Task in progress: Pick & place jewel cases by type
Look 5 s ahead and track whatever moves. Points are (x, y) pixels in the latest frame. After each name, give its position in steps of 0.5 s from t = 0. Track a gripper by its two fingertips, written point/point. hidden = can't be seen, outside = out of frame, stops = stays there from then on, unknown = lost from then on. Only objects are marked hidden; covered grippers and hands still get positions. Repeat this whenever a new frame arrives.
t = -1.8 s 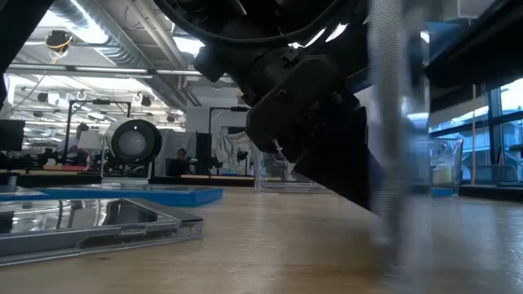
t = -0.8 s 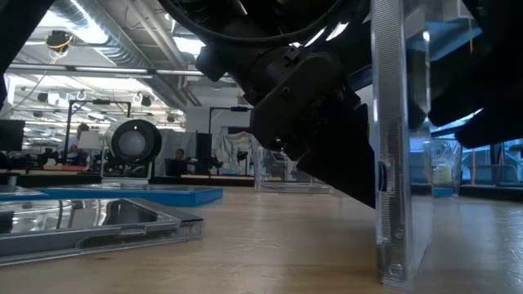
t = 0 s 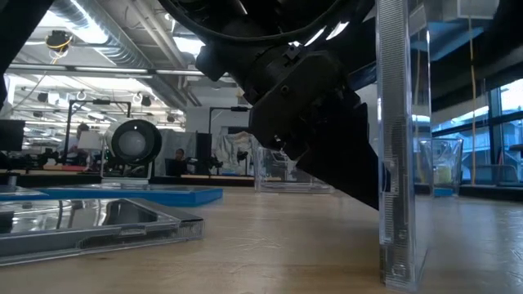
clear jewel case with black tray: (404, 137) (404, 137) (404, 137) (404, 137) (404, 137) (404, 137) (404, 137) (404, 136) (404, 134) (407, 135) (393, 118)
robot's left gripper: (404, 209)/(408, 212) (405, 208)/(408, 211) (405, 208)/(408, 212) (405, 208)/(408, 212) (405, 208)/(407, 212) (404, 208)/(407, 212) (398, 212)/(401, 215) (400, 210)/(403, 213) (398, 212)/(400, 215) (391, 215)/(393, 219) (313, 175)/(311, 175)
robot's right gripper: (517, 77)/(475, 66) (520, 3)/(464, 20) (469, 22)/(421, 37) (456, 21)/(416, 43) (452, 43)/(401, 61) (460, 14)/(398, 43) (447, 40)/(390, 65) (432, 42)/(407, 52) (427, 39)/(410, 46) (427, 38)/(415, 43) (427, 38)/(415, 43)

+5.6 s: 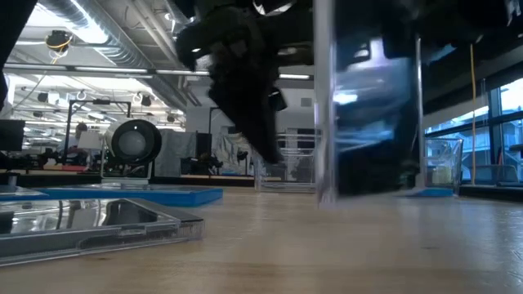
clear jewel case with black tray: (370, 94) (332, 110) (324, 184) (329, 205) (333, 210) (333, 210) (333, 210) (333, 210) (333, 210) (337, 210) (340, 210)
robot's left gripper: (275, 161)/(271, 159) (212, 166)/(206, 164) (206, 139)/(202, 143) (266, 162)/(265, 167) (218, 198)/(216, 202) (230, 169)/(227, 163) (247, 168)/(245, 164) (251, 166)/(248, 154) (232, 181)/(230, 173) (251, 213)/(257, 216) (242, 225)/(243, 237)
robot's right gripper: (411, 28)/(401, 33) (369, 59)/(365, 61) (358, 64)/(357, 64) (368, 112)/(368, 112) (398, 125)/(389, 129) (394, 125)/(383, 131) (388, 122)/(377, 127) (390, 124)/(378, 128) (399, 175)/(386, 173) (408, 183)/(392, 180) (406, 212)/(393, 208)

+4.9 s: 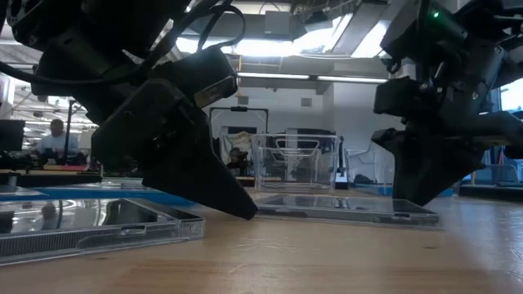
clear jewel case with black tray: (341, 210) (338, 210) (333, 199) (339, 185) (350, 173) (355, 160) (360, 147) (365, 133) (354, 134) (339, 140) (341, 148)
robot's left gripper: (242, 225)/(243, 237) (242, 224)/(245, 235) (251, 197)/(252, 205) (262, 163)/(264, 166) (280, 130)/(283, 132) (298, 91)/(301, 93) (298, 91)/(300, 98) (301, 85)/(298, 101) (302, 85)/(300, 103) (303, 83)/(299, 105) (311, 78)/(301, 106)
robot's right gripper: (407, 209)/(393, 205) (403, 211)/(390, 208) (405, 211)/(392, 209) (403, 210)/(390, 208) (403, 209)/(389, 207) (397, 206)/(384, 204) (394, 204)/(381, 203) (392, 201)/(378, 200) (382, 193)/(370, 192) (380, 191)/(367, 190) (378, 189)/(365, 188)

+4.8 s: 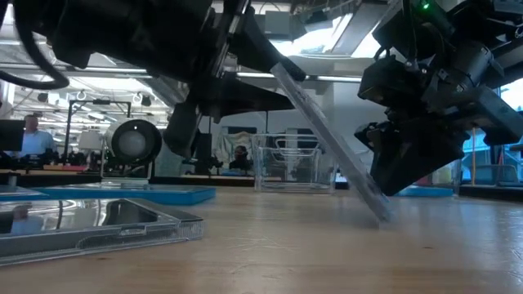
clear jewel case with black tray: (332, 143) (351, 154) (360, 152) (345, 130) (304, 89) (291, 83) (277, 111) (287, 125) (298, 136) (300, 143) (299, 145)
robot's left gripper: (306, 80)/(300, 104) (308, 86)/(298, 111) (294, 105)/(291, 114) (290, 98)/(287, 107) (268, 67)/(268, 72) (269, 66)/(270, 71) (256, 98)/(255, 102) (265, 113)/(265, 116) (273, 122)/(273, 125) (275, 128)/(274, 131) (275, 129)/(274, 132)
robot's right gripper: (382, 193)/(369, 191) (377, 189)/(365, 188) (377, 189)/(364, 188) (365, 122)/(352, 125) (347, 63)/(347, 65) (355, 76)/(355, 77) (372, 90)/(374, 88) (369, 89)/(371, 87) (369, 89)/(371, 87) (365, 99)/(367, 96) (357, 101)/(359, 99)

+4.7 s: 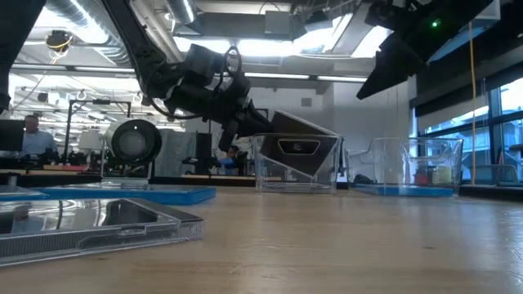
clear jewel case with black tray: (299, 145) (299, 146) (300, 150) (294, 158) (289, 169) (288, 175) stops
robot's left gripper: (275, 129)/(274, 132) (275, 129)/(274, 132) (274, 126)/(274, 133) (270, 135)/(270, 143) (257, 140)/(256, 149) (255, 120)/(252, 128) (219, 60)/(212, 53) (174, 98)/(166, 88) (106, 143)/(103, 138) (63, 157)/(64, 157) (86, 178)/(91, 178)
robot's right gripper: (358, 97)/(361, 95) (358, 102)/(359, 100) (358, 102)/(359, 100) (358, 102)/(359, 100) (358, 102)/(359, 100) (358, 102)/(359, 100) (348, 98)/(349, 99) (336, 84)/(335, 89) (340, 63)/(335, 69) (339, 58)/(333, 64) (339, 58)/(333, 64)

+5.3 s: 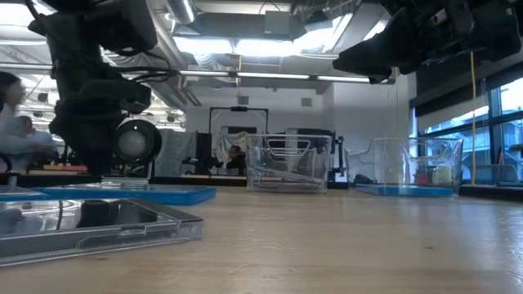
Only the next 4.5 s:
blue disc case: (124, 194) (124, 194) (124, 194) (151, 195) (178, 197) (184, 197) (184, 197) (190, 197) (197, 197) (204, 197)
robot's left gripper: (103, 176)/(111, 174) (96, 178)/(105, 176) (82, 189)/(93, 189) (151, 186)/(153, 186) (201, 155)/(200, 155) (181, 135)/(181, 135) (166, 135)/(165, 130) (122, 167)/(131, 156) (128, 189)/(112, 197) (160, 181)/(142, 198)
robot's right gripper: (339, 58)/(333, 64) (339, 58)/(333, 64) (339, 58)/(333, 64) (339, 58)/(333, 65) (331, 105)/(327, 110) (284, 152)/(283, 153) (258, 173)/(257, 170) (248, 159)/(249, 161) (246, 173)/(250, 176) (250, 189)/(255, 193)

